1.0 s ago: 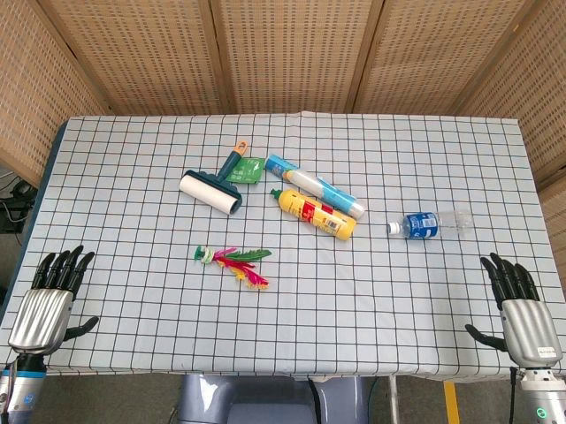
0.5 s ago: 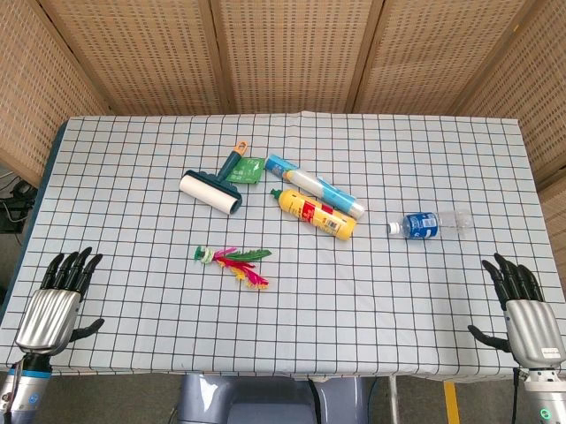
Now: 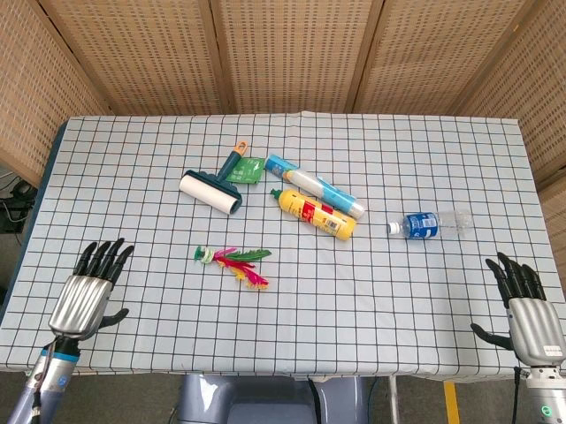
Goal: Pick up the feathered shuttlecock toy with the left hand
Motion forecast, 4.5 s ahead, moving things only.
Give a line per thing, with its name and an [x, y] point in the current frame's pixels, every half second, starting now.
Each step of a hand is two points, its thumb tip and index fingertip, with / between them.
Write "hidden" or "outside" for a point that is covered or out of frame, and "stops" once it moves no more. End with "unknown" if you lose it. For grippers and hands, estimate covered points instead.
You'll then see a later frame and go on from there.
feathered shuttlecock toy: [233, 264] [233, 264] [233, 264] [233, 264] [233, 264] [226, 260] [208, 244] [195, 235] [187, 246] [181, 248]
left hand: [127, 310]/[134, 246] [196, 290]/[207, 256] [231, 282]/[242, 257] [250, 280]/[263, 262] [257, 279]/[271, 264] [249, 274]/[261, 260] [219, 258]/[229, 238] [176, 247]/[181, 231] [170, 254]/[176, 235] [152, 261]/[156, 206]
right hand: [471, 325]/[486, 259] [474, 324]/[490, 258] [479, 321]/[497, 257] [481, 318]/[503, 253] [483, 315]/[507, 252] [480, 316]/[503, 253] [479, 317]/[503, 253] [474, 321]/[494, 256] stops

